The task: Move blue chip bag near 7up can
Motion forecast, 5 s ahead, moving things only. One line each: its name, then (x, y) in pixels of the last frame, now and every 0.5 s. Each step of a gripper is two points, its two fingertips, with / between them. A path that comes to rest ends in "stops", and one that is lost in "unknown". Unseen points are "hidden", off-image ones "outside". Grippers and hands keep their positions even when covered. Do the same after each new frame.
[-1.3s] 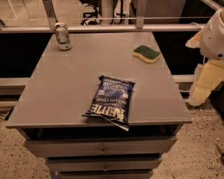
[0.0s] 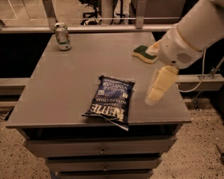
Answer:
blue chip bag: (111, 101) (111, 101) (111, 101) (111, 101) (111, 99) (118, 88) (127, 75) (133, 66) (124, 59) (112, 47) (99, 39)
robot gripper: (149, 103)/(146, 52) (128, 104)/(126, 61) (117, 106)/(117, 70) (113, 106)/(114, 82) (112, 103)/(113, 91) (120, 89)/(121, 79) (129, 76)/(130, 66) (136, 67)/(136, 58) (127, 60)/(128, 51) (114, 48)/(115, 41) (100, 39)/(101, 33)

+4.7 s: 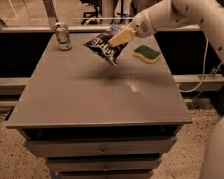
blue chip bag: (108, 43) (95, 39) (88, 40) (83, 42) (81, 43) (78, 42) (79, 41) (80, 39) (80, 41) (82, 42) (83, 42)
7up can: (63, 36) (63, 36) (63, 36) (63, 36) (63, 36) (63, 36) (62, 33) (62, 30) stops
robot gripper: (110, 44)/(111, 37) (96, 40)/(98, 34) (89, 41)/(90, 35) (84, 42)/(86, 36) (81, 43)/(82, 37) (78, 42)/(80, 36) (75, 45)/(79, 31) (72, 47)/(81, 25) (73, 48)/(85, 23) (80, 50)/(90, 23) (87, 50)/(95, 23)

